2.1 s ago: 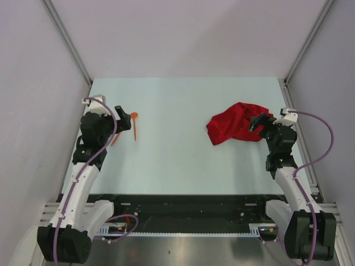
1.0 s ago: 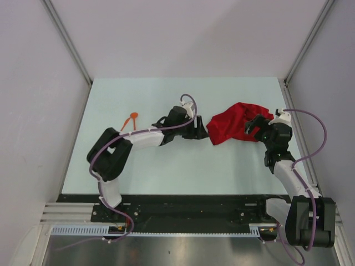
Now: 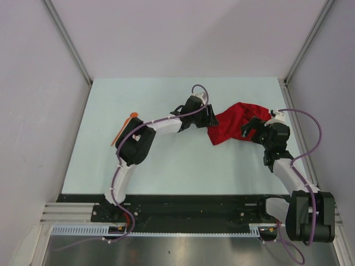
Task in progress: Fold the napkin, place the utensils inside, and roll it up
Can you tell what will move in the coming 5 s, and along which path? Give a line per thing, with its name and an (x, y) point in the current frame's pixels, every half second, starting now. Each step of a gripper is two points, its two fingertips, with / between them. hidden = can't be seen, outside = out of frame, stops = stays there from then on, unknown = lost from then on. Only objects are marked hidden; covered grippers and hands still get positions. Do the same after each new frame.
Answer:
red cloth napkin: (240, 124) (240, 124) (240, 124) (240, 124) (240, 124) (240, 124) (238, 123) (224, 126) (205, 130) stops
robot's left gripper: (211, 125)/(219, 124) (213, 128)/(218, 128) (214, 130)/(214, 130) (184, 125)/(184, 125) (187, 131)/(194, 131) (182, 131)/(192, 131) (179, 131)/(189, 130) (157, 114)/(167, 111) (159, 129)/(170, 129) (176, 165)/(183, 167) (181, 168)/(190, 171)
robot's right gripper: (242, 127)/(257, 131) (240, 127)/(255, 132) (239, 128)/(254, 132) (240, 116)/(254, 121) (233, 118)/(244, 122) (207, 129)/(216, 129) (207, 129)/(207, 129) (194, 75)/(194, 75) (241, 104)/(241, 104) (239, 110)/(239, 110) (237, 110)/(237, 110)

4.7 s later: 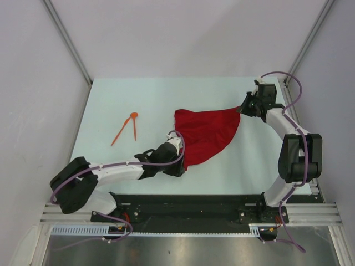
red cloth napkin: (204, 133) (204, 133) (200, 121) (207, 111) (216, 116) (205, 127) stops
robot's left gripper: (174, 168)/(183, 171) (185, 168)/(190, 169) (181, 153)/(181, 153) (146, 97)/(146, 97) (150, 81)/(150, 81) (165, 101)/(172, 94) (158, 101)/(168, 96) (156, 142)/(169, 140) (151, 143)/(164, 141) (150, 141)/(163, 139) (149, 139)/(162, 137)
robot's right gripper: (238, 110)/(238, 110) (238, 110)/(238, 110) (243, 104)/(243, 104) (284, 71)/(284, 71) (290, 61)/(290, 61) (238, 92)/(248, 96) (241, 97)/(252, 103) (239, 141)/(253, 147) (244, 162)/(254, 167) (247, 165)/(252, 168) (248, 167)/(248, 167)

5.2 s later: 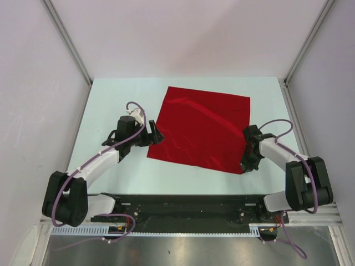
red cloth napkin: (202, 130) (204, 132) (204, 132) (204, 132) (203, 132) (198, 125) (194, 121) (191, 118) (189, 115) stops
robot's left gripper: (150, 139)/(163, 137) (145, 137)/(159, 135) (146, 140)/(159, 138) (141, 132)/(156, 131) (134, 129)/(149, 129) (126, 129)/(141, 127) (120, 130)/(136, 127) (118, 132)/(133, 128) (116, 133)/(131, 128) (114, 134)/(129, 129) (113, 134)/(129, 129)
robot's right gripper: (244, 171)/(244, 171) (244, 175)/(244, 175) (243, 174)/(247, 176) (243, 176)/(246, 177) (243, 177)/(243, 177) (227, 144)/(227, 144) (204, 114)/(204, 114) (184, 102)/(184, 102) (178, 94)/(178, 94) (176, 89)/(176, 89) (175, 88)/(176, 90)

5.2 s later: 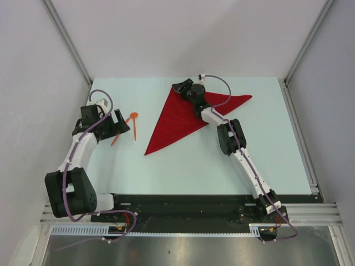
orange plastic spoon: (134, 124) (134, 124) (134, 124) (134, 124) (150, 119) (169, 113) (187, 116) (193, 117) stops
robot's left gripper: (113, 134)/(128, 128) (112, 135)/(127, 129) (124, 126)/(136, 122) (129, 119)/(136, 117) (135, 120)/(135, 120) (162, 109)/(162, 109) (197, 114)/(197, 114) (198, 114)/(198, 114) (198, 114)/(198, 114) (191, 102)/(202, 113) (133, 106)/(146, 110)
robot's right gripper: (173, 86)/(177, 89) (174, 84)/(179, 88) (199, 73)/(205, 74) (207, 106)/(213, 107) (208, 108)/(214, 109) (211, 110)/(217, 111) (218, 113)/(225, 115) (220, 116)/(227, 118) stops

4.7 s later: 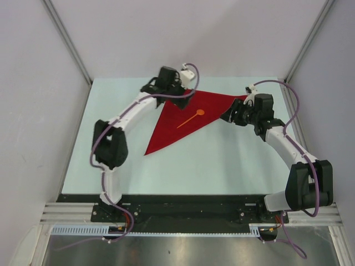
orange plastic knife: hidden (121, 131) (121, 131) (121, 131) (120, 131) (126, 130) (169, 124) (195, 121) (194, 122) (194, 124) (195, 125)
robot's left gripper: (174, 93)/(187, 103) (121, 129)/(132, 131) (116, 132)/(126, 133) (114, 134)/(120, 135) (117, 137)/(120, 137) (121, 134)/(121, 134) (171, 125)/(171, 125) (190, 124)/(190, 124) (190, 125)/(190, 125) (187, 124)/(191, 128) (188, 112)/(198, 122)
robot's right gripper: (220, 116)/(228, 118) (218, 118)/(225, 120) (217, 118)/(223, 120) (217, 118)/(223, 120) (217, 119)/(223, 120) (217, 119)/(224, 120) (219, 118)/(225, 120) (221, 119)/(228, 120) (222, 120)/(229, 122) (224, 119)/(231, 121) (241, 106)/(247, 111)

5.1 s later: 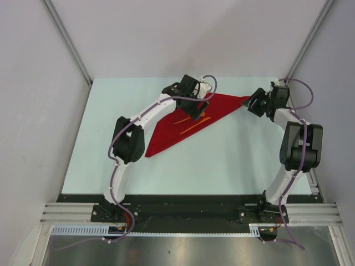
robot's left gripper: (187, 108)/(198, 117) (170, 109)/(183, 110) (176, 113)/(188, 110) (174, 111)/(186, 107) (174, 108)/(185, 104) (173, 104)/(184, 100) (172, 103)/(183, 99) (171, 100)/(182, 96) (162, 81)/(175, 79) (147, 83)/(162, 81) (134, 87)/(149, 85)
robot's right gripper: (242, 103)/(248, 108) (238, 103)/(243, 108) (233, 104)/(238, 108) (235, 102)/(241, 106) (236, 102)/(241, 106) (238, 104)/(243, 109) (238, 104)/(243, 109) (240, 104)/(245, 109) (247, 102)/(250, 107) (251, 97)/(254, 101) (252, 96)/(253, 99)

